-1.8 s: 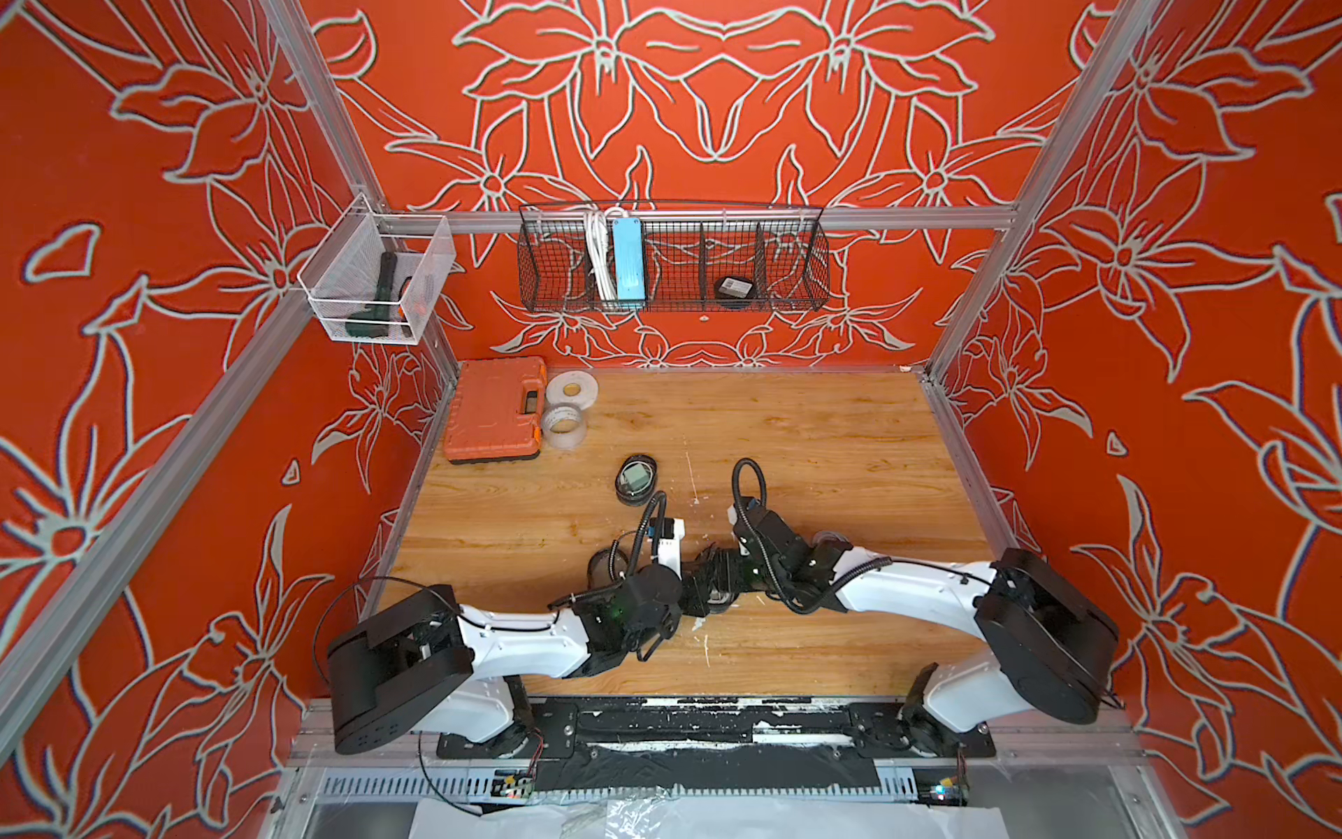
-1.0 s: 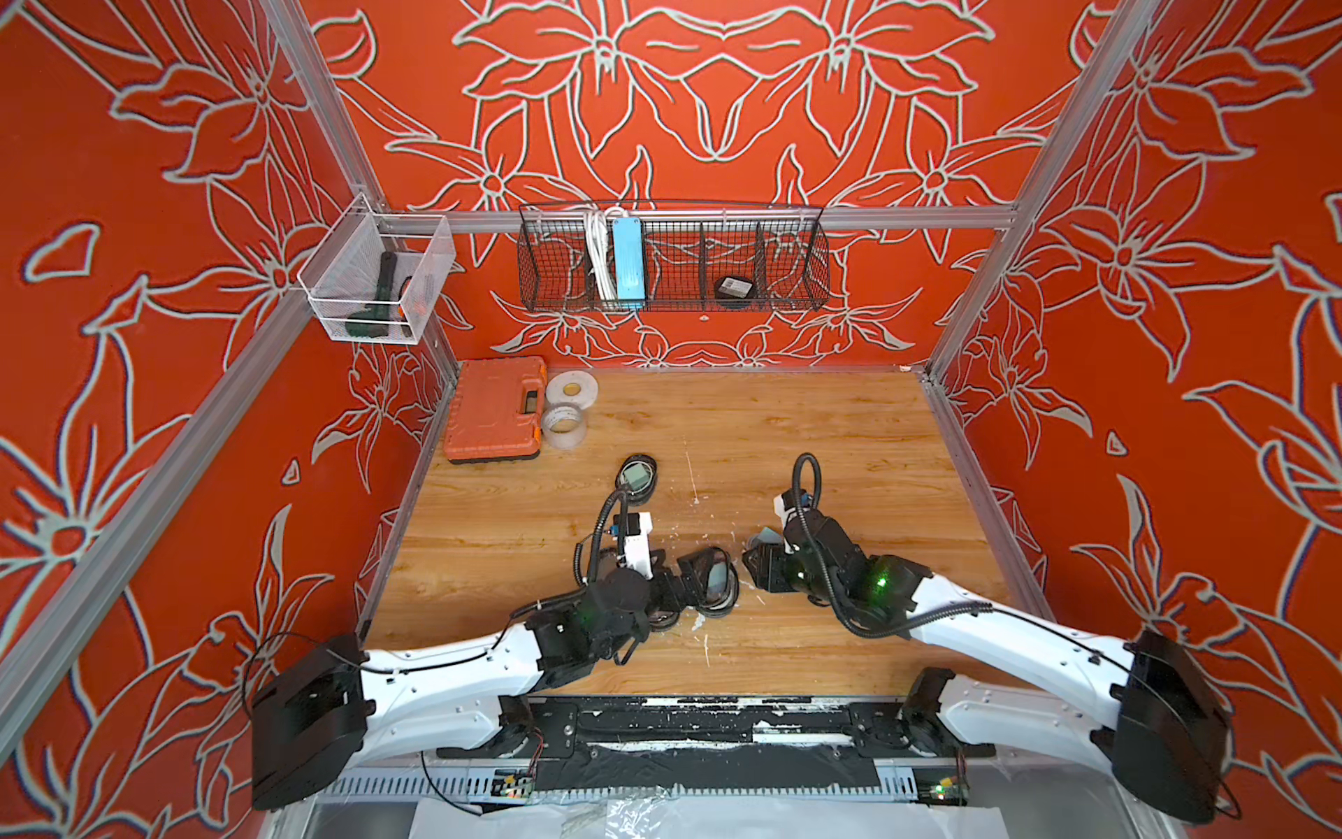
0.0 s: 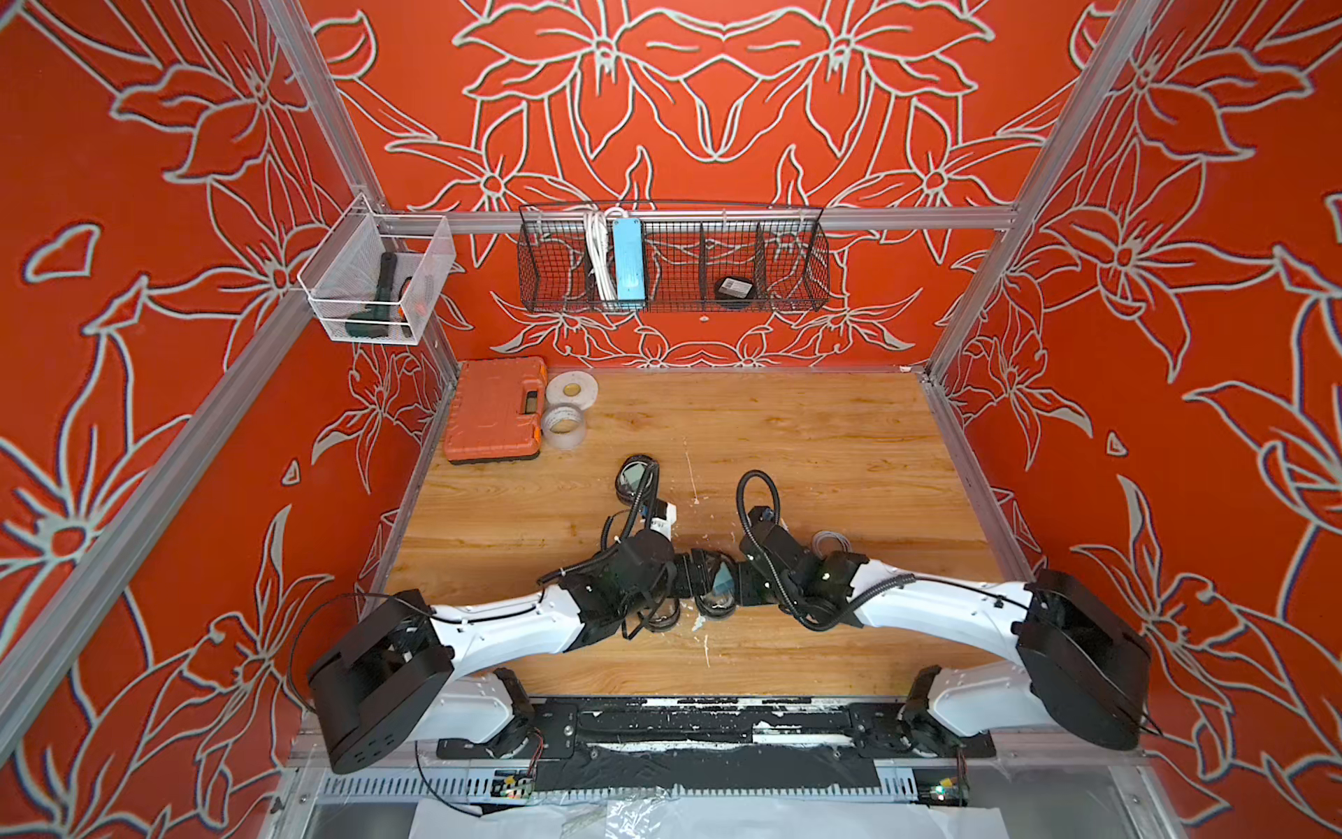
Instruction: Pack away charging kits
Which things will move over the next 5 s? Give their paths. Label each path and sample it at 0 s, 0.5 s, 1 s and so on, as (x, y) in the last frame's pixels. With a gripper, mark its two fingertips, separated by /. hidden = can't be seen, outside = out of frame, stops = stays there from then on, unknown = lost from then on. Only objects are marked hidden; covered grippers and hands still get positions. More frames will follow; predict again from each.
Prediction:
clear pouch with black rim: (715, 583) (719, 584) (722, 585) (726, 583) (728, 581) (730, 580) (730, 578) (720, 549) (684, 504) (659, 482) (675, 461)
teal charger block: (721, 581) (723, 582) (724, 583) (725, 581) hidden hidden hidden hidden (682, 500) (654, 481) (671, 458)
left gripper: (700, 560)/(700, 585) (704, 566)/(704, 588) (708, 570)/(708, 589) (716, 568)/(716, 587) (720, 567)/(719, 586) (725, 565)/(723, 584) (728, 563)/(726, 581) (725, 534)/(724, 548) (692, 495)/(697, 505) (666, 478)/(677, 487) (683, 455)/(694, 464)
right gripper: (738, 587)/(738, 571) (739, 587)/(739, 572) (741, 588)/(741, 573) (744, 589)/(744, 575) (744, 589)/(744, 575) (744, 589)/(744, 575) (748, 588)/(748, 570) (769, 579)/(764, 547) (766, 555)/(765, 516) (702, 537)/(716, 508) (687, 522)/(702, 496)

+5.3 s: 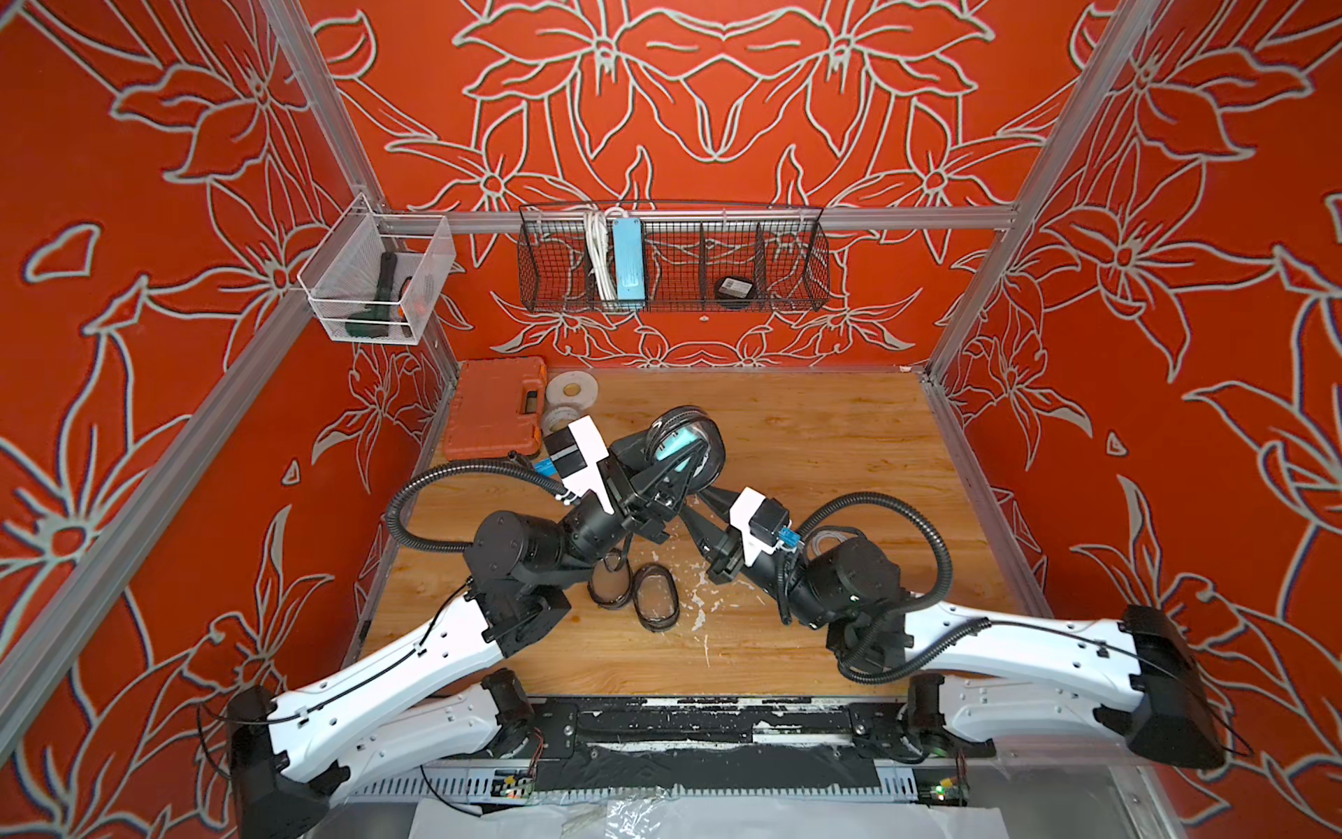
clear pouch with black rim: (684, 451) (675, 449) (674, 446) (671, 445) (668, 445) (665, 452) (663, 464) (667, 486) (674, 507) (685, 519) (693, 515)
teal charger block: (679, 447) (671, 445) (669, 442) (665, 441) (663, 442) (661, 448) (658, 459) (663, 480) (675, 499) (689, 511) (698, 506)
left gripper: (692, 443)/(702, 453) (684, 438)/(694, 449) (683, 435)/(693, 446) (681, 434)/(691, 444) (678, 433)/(689, 443) (676, 439)/(686, 450) (673, 451)/(684, 461) (678, 476)/(688, 487) (687, 499)/(694, 510) (697, 513)/(702, 524) (703, 510)/(707, 522)
right gripper: (681, 510)/(698, 487) (673, 508)/(690, 485) (663, 507)/(682, 483) (663, 500)/(680, 479) (669, 492)/(683, 477) (678, 482)/(688, 472) (690, 472)/(696, 466) (694, 486)/(699, 479) (697, 502)/(701, 493) (704, 507)/(706, 498) (712, 493)/(716, 482)

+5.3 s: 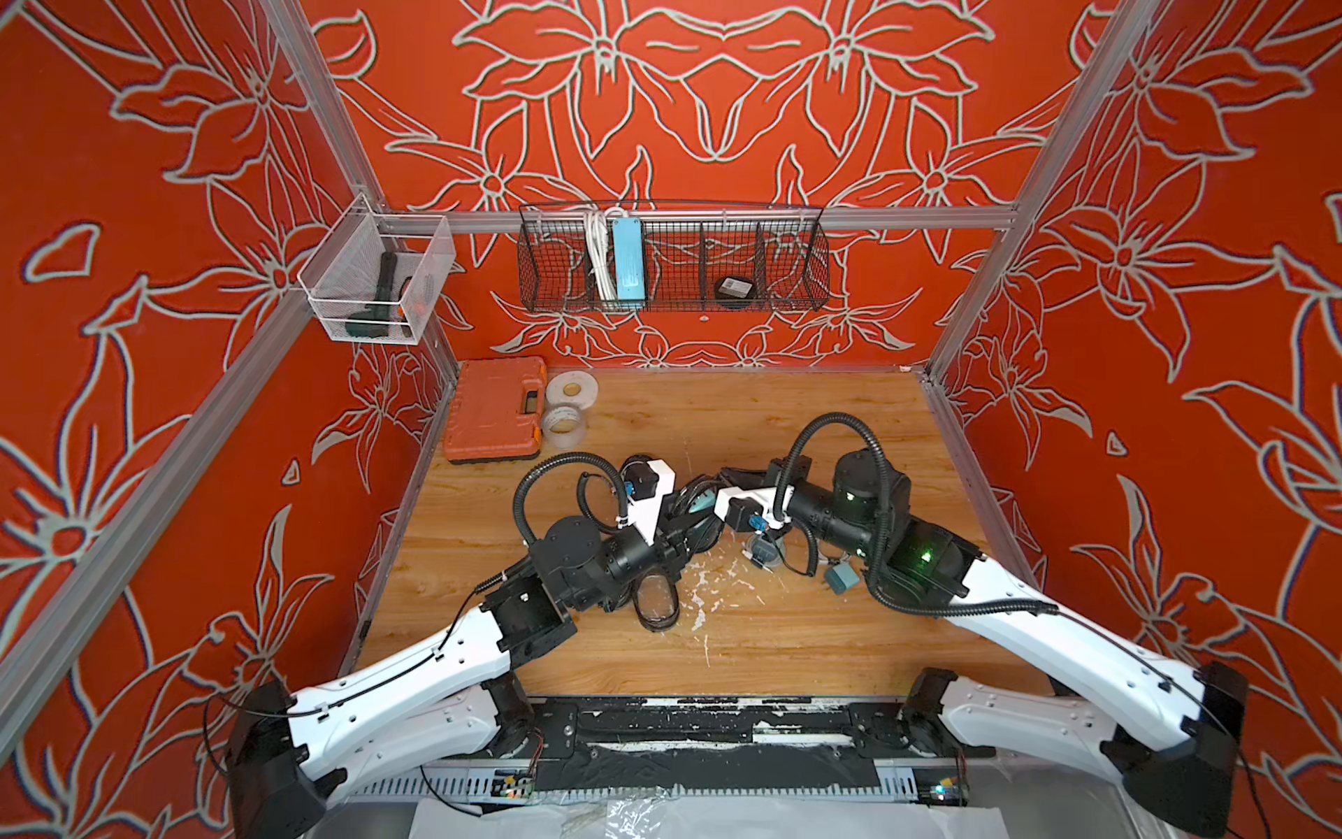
clear pouch with black rim: (698, 512) (707, 512) (717, 503) (727, 474) (735, 446) (737, 440) (738, 435) (736, 426) (714, 452) (704, 473) (708, 485)
teal charger block: (702, 503) (711, 503) (720, 505) (732, 479) (743, 452) (747, 446) (749, 440) (747, 432) (720, 459) (708, 483) (711, 494)
left gripper: (707, 508)/(711, 520) (713, 508)/(719, 520) (701, 494)/(731, 525) (691, 485)/(728, 533) (687, 473)/(726, 534) (703, 449)/(747, 508) (713, 432)/(765, 484) (733, 430)/(765, 455) (717, 459)/(738, 477) (705, 482)/(722, 497) (706, 493)/(720, 506)
right gripper: (717, 485)/(721, 472) (723, 480)/(728, 470) (722, 473)/(726, 465) (737, 447)/(741, 437) (753, 420)/(757, 409) (753, 411)/(757, 401) (754, 407)/(758, 397) (758, 405)/(762, 395) (742, 431)/(746, 422) (735, 450)/(738, 441) (736, 459)/(738, 451)

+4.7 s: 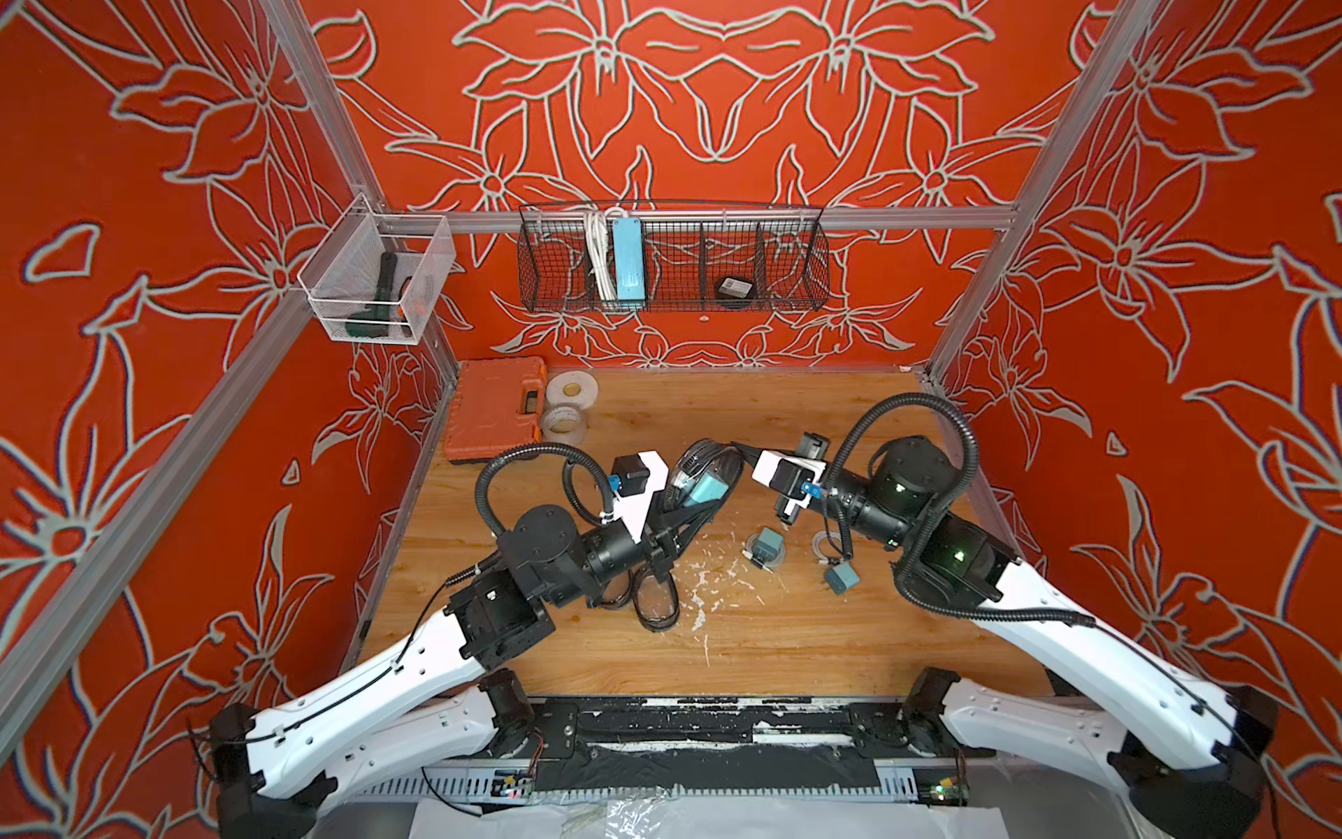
clear pouch with black rim: (705, 478) (711, 489) (716, 492) (721, 496) (725, 499) (730, 502) (731, 503) (728, 503) (722, 505) stops
teal charger block: (709, 489) (713, 497) (720, 499) (727, 501) (734, 503) hidden hidden hidden hidden hidden (724, 518)
left gripper: (705, 487)/(719, 501) (707, 497)/(721, 510) (713, 499)/(728, 512) (719, 500)/(734, 515) (725, 501)/(740, 518) (728, 503)/(738, 521) (728, 503)/(736, 522) (727, 504)/(736, 522) (725, 505)/(734, 521) (723, 501)/(733, 515) (710, 496)/(738, 526)
right gripper: (736, 453)/(738, 445) (736, 464)/(738, 455) (739, 466)/(742, 457) (743, 469)/(745, 459) (747, 472)/(749, 461) (743, 474)/(745, 464) (741, 475)/(743, 466) (739, 474)/(741, 466) (731, 477)/(733, 469) stops

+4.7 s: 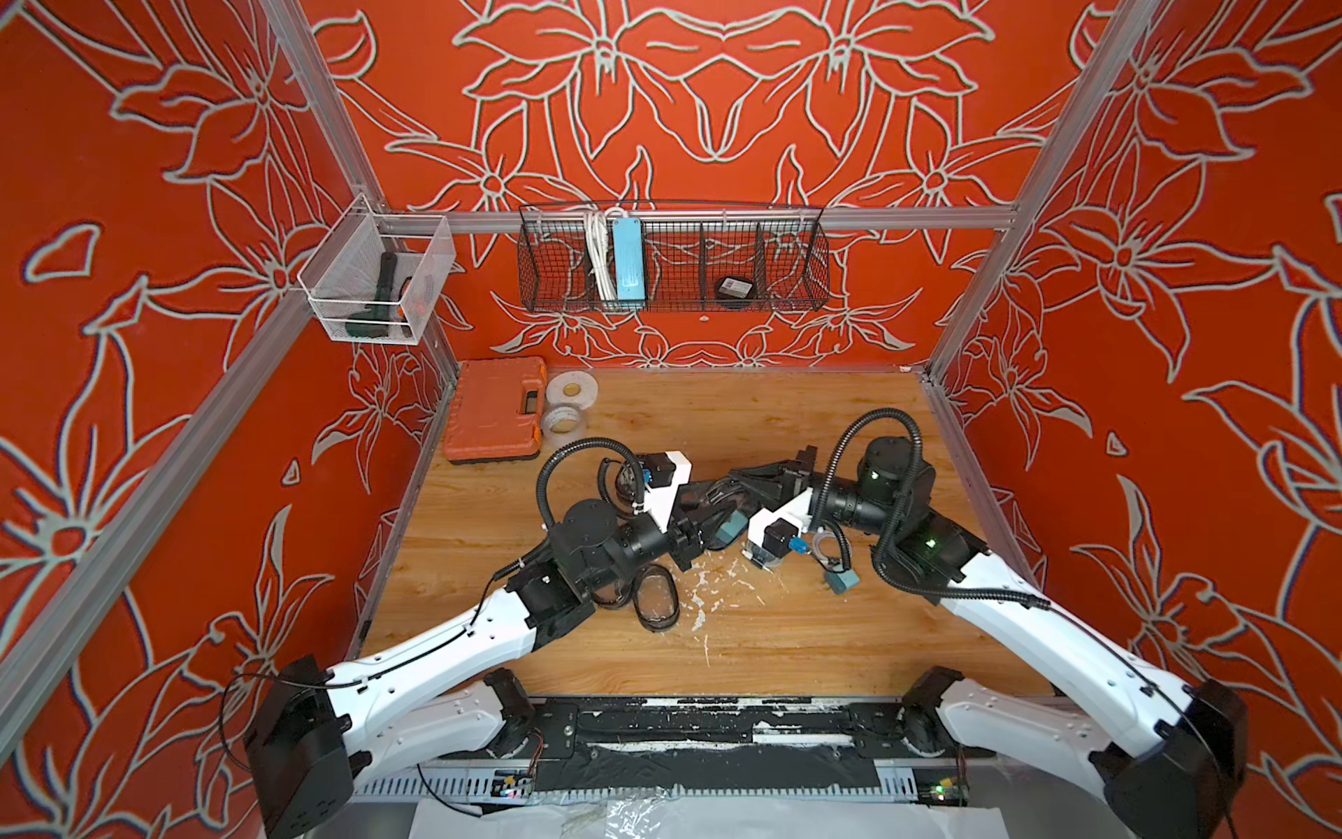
clear pouch with black rim: (717, 514) (719, 503) (705, 491) (697, 491) (700, 480) (697, 487) (669, 492) (568, 490) (568, 495) stops
teal charger block: (728, 526) (721, 512) (707, 499) (697, 497) (705, 485) hidden hidden hidden hidden hidden (570, 503)
left gripper: (721, 497)/(734, 512) (702, 495)/(740, 535) (681, 482)/(719, 524) (686, 478)/(727, 508) (707, 478)/(725, 497) (706, 482)/(717, 497) (677, 485)/(683, 498) (565, 489)/(571, 500) (560, 491)/(566, 507) (555, 493)/(560, 513) (558, 504)/(568, 528)
right gripper: (725, 480)/(728, 472) (728, 470)/(730, 461) (717, 455)/(719, 447) (708, 456)/(710, 447) (717, 445)/(719, 434) (722, 466)/(724, 442) (726, 487)/(736, 448) (735, 505)/(770, 450) (762, 515)/(783, 464) (788, 525)/(795, 478) (811, 532)/(810, 490)

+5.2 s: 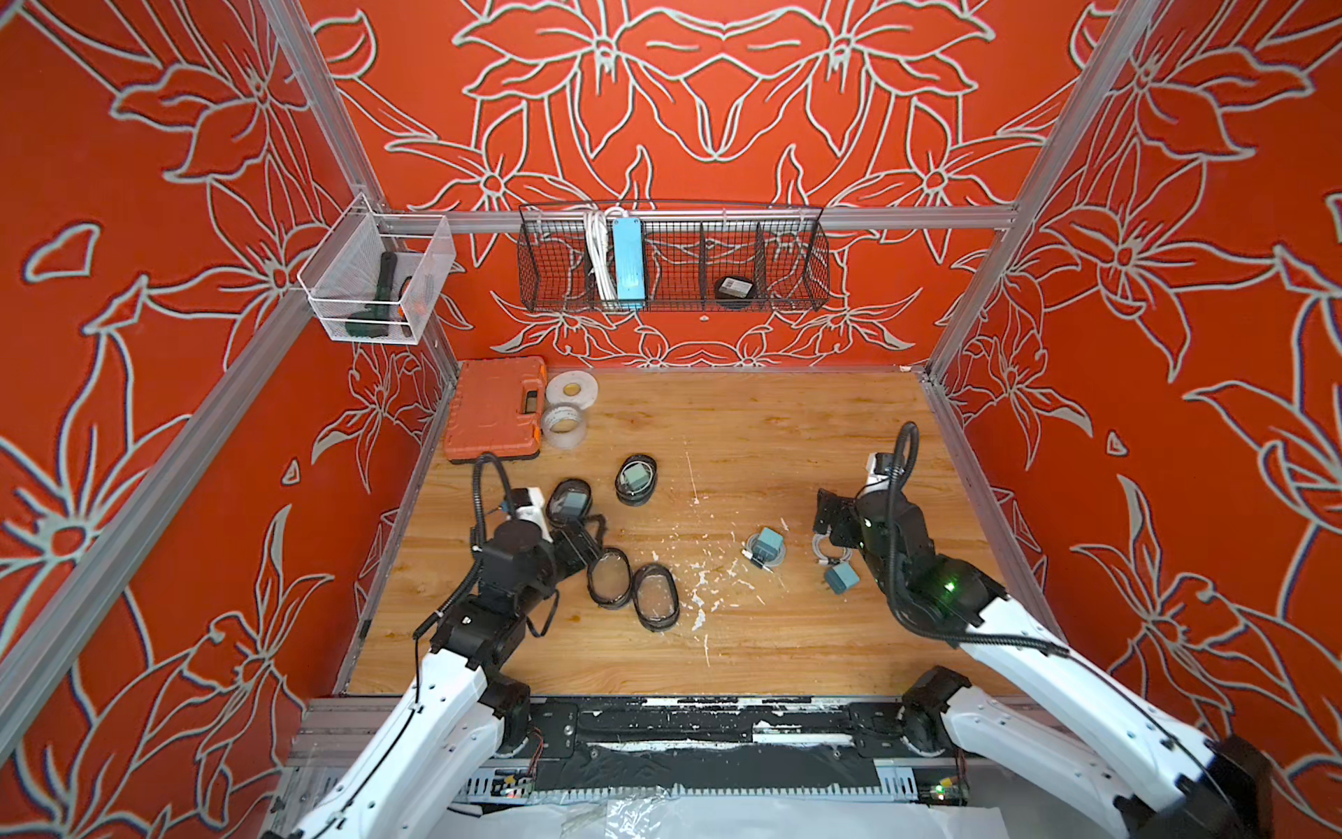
left gripper: (575, 524)/(598, 552) (663, 583)/(677, 600) (675, 587)/(688, 606) (671, 593)/(680, 608) (671, 597)/(676, 606) (676, 583)/(681, 592) (681, 557)/(687, 566) stops
right gripper: (816, 531)/(820, 493) (849, 510)/(860, 480) (847, 508)/(856, 478) (847, 508)/(856, 478) (847, 508)/(856, 478) (843, 511)/(854, 480) (790, 555)/(794, 520) (754, 562)/(756, 527) (747, 558)/(747, 529) (751, 553)/(751, 530) (778, 537)/(780, 516)

